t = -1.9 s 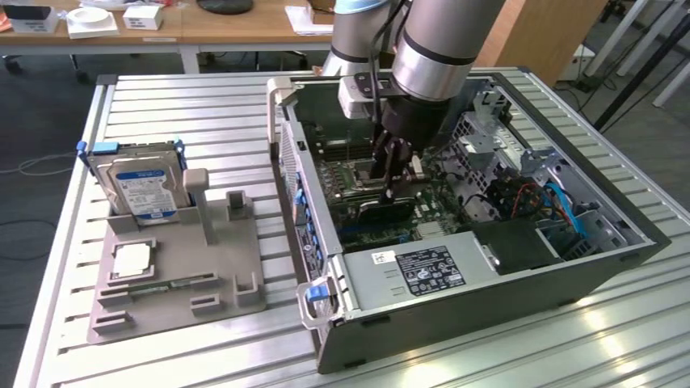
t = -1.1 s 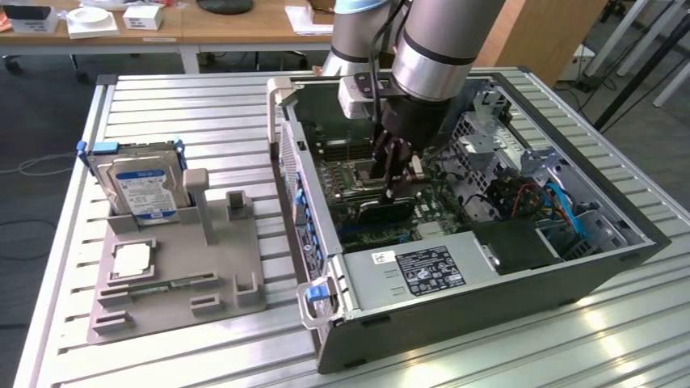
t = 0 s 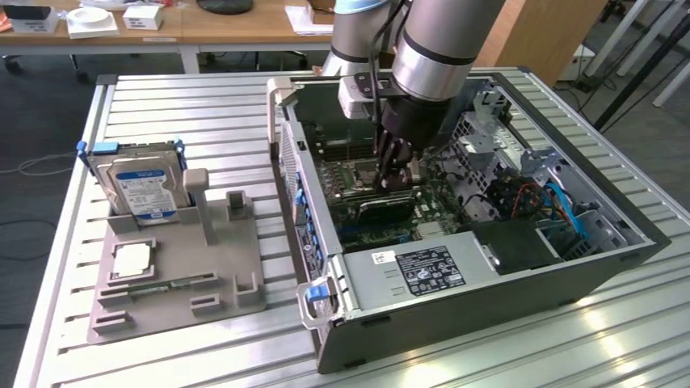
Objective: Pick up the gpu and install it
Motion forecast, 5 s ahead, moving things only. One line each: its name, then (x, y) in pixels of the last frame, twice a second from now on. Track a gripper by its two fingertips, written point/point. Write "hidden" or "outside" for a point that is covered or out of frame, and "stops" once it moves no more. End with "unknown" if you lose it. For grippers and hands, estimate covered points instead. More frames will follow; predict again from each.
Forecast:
gripper: (379, 184)/(383, 194) (381, 189)/(381, 189) (381, 189)/(381, 189) (381, 189)/(381, 189) (380, 189)/(380, 189) (377, 190)/(377, 190) (375, 193)/(375, 193) (372, 194)/(372, 194) stops

